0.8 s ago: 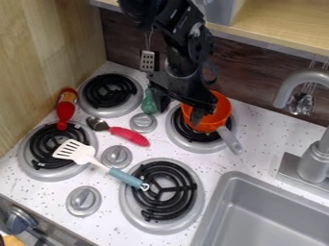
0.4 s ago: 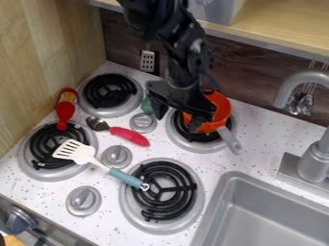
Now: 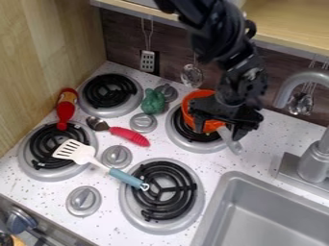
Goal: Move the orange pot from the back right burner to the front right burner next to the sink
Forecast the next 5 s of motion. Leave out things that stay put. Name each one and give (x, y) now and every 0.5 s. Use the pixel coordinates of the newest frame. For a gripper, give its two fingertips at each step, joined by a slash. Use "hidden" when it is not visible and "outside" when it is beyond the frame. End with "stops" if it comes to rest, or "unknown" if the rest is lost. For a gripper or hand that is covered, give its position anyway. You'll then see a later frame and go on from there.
orange pot with gray handle: (210, 116) (210, 116) (209, 116) (210, 115) (227, 116) (224, 121) (220, 128) (214, 149) (208, 166) (195, 168) (182, 168)
black robot gripper: (198, 132)/(235, 140) (214, 136)/(250, 142) (211, 141)/(246, 146) (208, 147)/(239, 150) (214, 148)/(232, 151) (212, 155)/(232, 158) (209, 165)/(231, 167) (206, 188)/(230, 189) (202, 207)/(225, 208) (187, 209)/(211, 209) (173, 207)/(196, 208)

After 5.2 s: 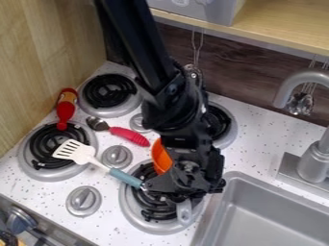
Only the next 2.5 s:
black robot gripper: (170, 206)/(193, 207) (171, 206)/(195, 207) (160, 198)/(199, 197) (167, 177)/(206, 175) (154, 144)/(190, 149) (130, 122)/(162, 132)

